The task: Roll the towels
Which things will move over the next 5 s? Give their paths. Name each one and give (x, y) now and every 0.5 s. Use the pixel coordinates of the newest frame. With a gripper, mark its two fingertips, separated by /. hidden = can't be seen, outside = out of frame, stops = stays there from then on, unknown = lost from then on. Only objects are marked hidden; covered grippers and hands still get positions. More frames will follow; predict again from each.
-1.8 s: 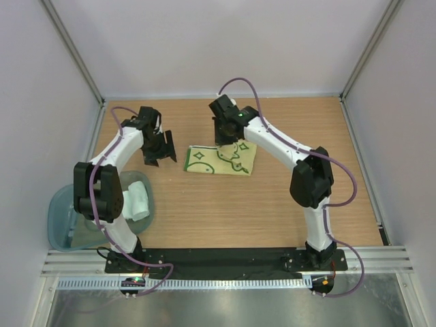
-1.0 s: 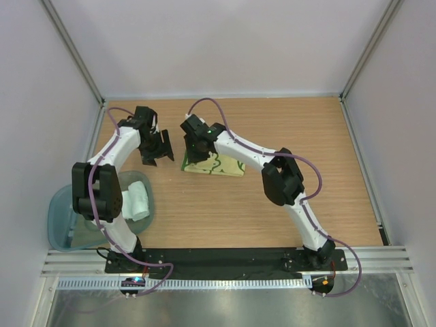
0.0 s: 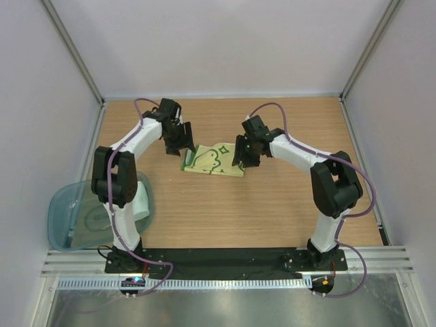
yellow towel with green pattern: (214, 160) (214, 160) (214, 161) (214, 161) (214, 161) (215, 162) (218, 165) (222, 168) stops
robot's left gripper: (182, 155)/(195, 151) (193, 155)/(204, 152) (198, 154)/(198, 154) (188, 152)/(191, 152) (181, 155)/(198, 154) (199, 164)/(202, 163) (200, 164)/(200, 164) (194, 153)/(205, 152) (199, 147)/(220, 147) (235, 179)/(243, 184) (227, 186)/(236, 194)
robot's right gripper: (234, 164)/(244, 166) (239, 172)/(249, 173) (240, 173)/(249, 174) (239, 173)/(250, 174) (235, 154)/(241, 155) (239, 154)/(239, 154) (245, 170)/(245, 170) (249, 169)/(251, 170) (263, 154)/(274, 157) (271, 169)/(282, 172) (272, 172)/(283, 175)

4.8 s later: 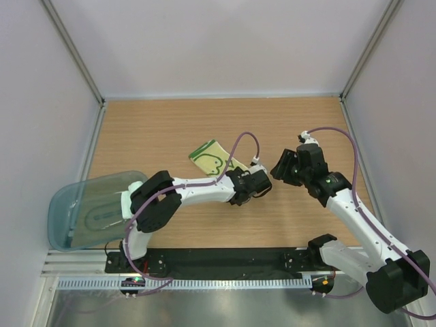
yellow towel with green pattern: (222, 168) (222, 168) (222, 168) (222, 168) (222, 168) (222, 168) (222, 169) (224, 171) (227, 176) (226, 176) (222, 176)
robot's left gripper: (225, 186)/(235, 195) (228, 187)/(235, 194) (232, 189)/(235, 193) (231, 190)/(231, 190) (233, 190)/(234, 191) (231, 187)/(231, 187) (232, 188)/(232, 189) (236, 192)/(236, 192) (237, 198)/(237, 199) (234, 196)/(234, 196) (226, 195)/(226, 195)
robot's right gripper: (272, 172)/(282, 175) (271, 173)/(282, 176) (271, 173)/(281, 177) (262, 174)/(272, 178) (240, 174)/(251, 180) (240, 174)/(252, 181) (244, 176)/(251, 180) (252, 174)/(253, 174) (264, 158)/(274, 162) (265, 156)/(274, 160) (252, 165)/(259, 167)

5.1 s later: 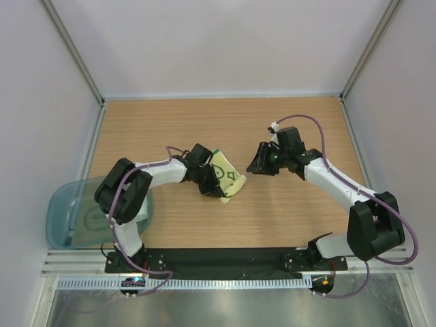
robot's left gripper: (224, 196)/(224, 196) (225, 196)/(226, 196) (224, 194)/(224, 194) (218, 192)/(221, 191) (204, 187)/(207, 187) (224, 189)/(228, 192) (223, 192)/(227, 195) (225, 190)/(229, 192) (223, 185)/(227, 187) (220, 187)/(224, 189) (225, 189)/(229, 190)
robot's right gripper: (247, 170)/(253, 172) (232, 181)/(235, 182) (237, 178)/(240, 179) (238, 176)/(241, 177) (239, 176)/(242, 176) (240, 176)/(242, 176) (239, 175)/(242, 176) (239, 175)/(241, 175) (239, 174)/(241, 175) (238, 174)/(240, 174) (237, 169)/(239, 170)

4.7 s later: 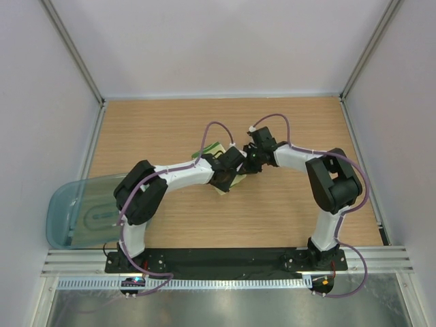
yellow towel with green pattern: (219, 168) (219, 170) (218, 171) (217, 171) (217, 168) (219, 166) (222, 171) (223, 180) (221, 186) (218, 183) (216, 180)
robot's left gripper: (222, 187)/(225, 189) (224, 187)/(229, 189) (233, 188)/(239, 191) (229, 186)/(236, 191) (223, 185)/(231, 189) (225, 182)/(227, 183) (231, 193)/(233, 194) (238, 203)/(240, 203) (234, 201)/(235, 200) (230, 198)/(231, 197) (229, 193)/(229, 192)
robot's right gripper: (238, 173)/(239, 173) (237, 169)/(239, 169) (237, 168)/(238, 168) (237, 168)/(238, 168) (237, 168)/(238, 168) (237, 167)/(238, 167) (244, 164)/(252, 165) (260, 159)/(272, 161) (254, 178)/(265, 180) (243, 182)/(254, 184) (234, 184)/(244, 185)

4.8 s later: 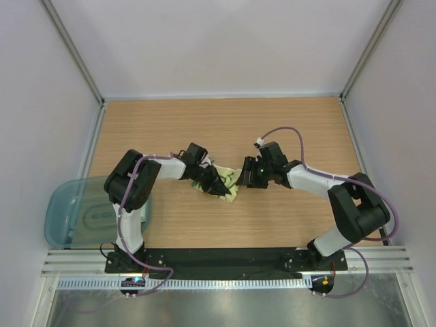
robot's left gripper: (229, 195)/(230, 194) (228, 191)/(228, 191) (226, 192)/(229, 189) (218, 188)/(226, 184) (230, 187)/(239, 189) (226, 191)/(235, 194) (226, 195)/(235, 198) (226, 192)/(235, 196) (222, 189)/(232, 194) (227, 186)/(236, 190) (224, 192)/(233, 196)
robot's right gripper: (237, 184)/(247, 186) (229, 182)/(239, 184) (230, 182)/(232, 182) (230, 183)/(232, 183) (230, 184)/(233, 185) (231, 186)/(234, 187) (231, 187)/(233, 187) (232, 186)/(234, 187) (229, 186)/(231, 186) stops

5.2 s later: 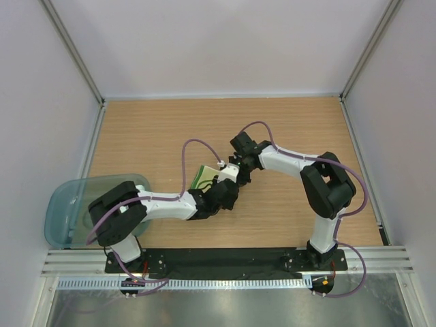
yellow towel with green pattern: (213, 184) (217, 183) (219, 181) (219, 181) (218, 180) (222, 190) (222, 197) (218, 198) (216, 198) (216, 197) (234, 187)
robot's left gripper: (223, 194)/(232, 197) (227, 191)/(232, 193) (229, 190)/(232, 191) (230, 190)/(233, 191) (229, 190)/(232, 191) (228, 197)/(232, 198) (228, 208)/(231, 208) (224, 205)/(226, 203) (225, 205)/(226, 202) (225, 204)/(227, 201) (232, 193)/(240, 191)
robot's right gripper: (227, 188)/(229, 188) (229, 184)/(234, 185) (238, 176)/(248, 179) (232, 171)/(242, 174) (237, 175)/(238, 175) (241, 177)/(252, 180) (260, 169)/(272, 173) (243, 178)/(254, 184) (227, 189)/(235, 192) (228, 188)/(231, 189) (250, 186)/(254, 187)

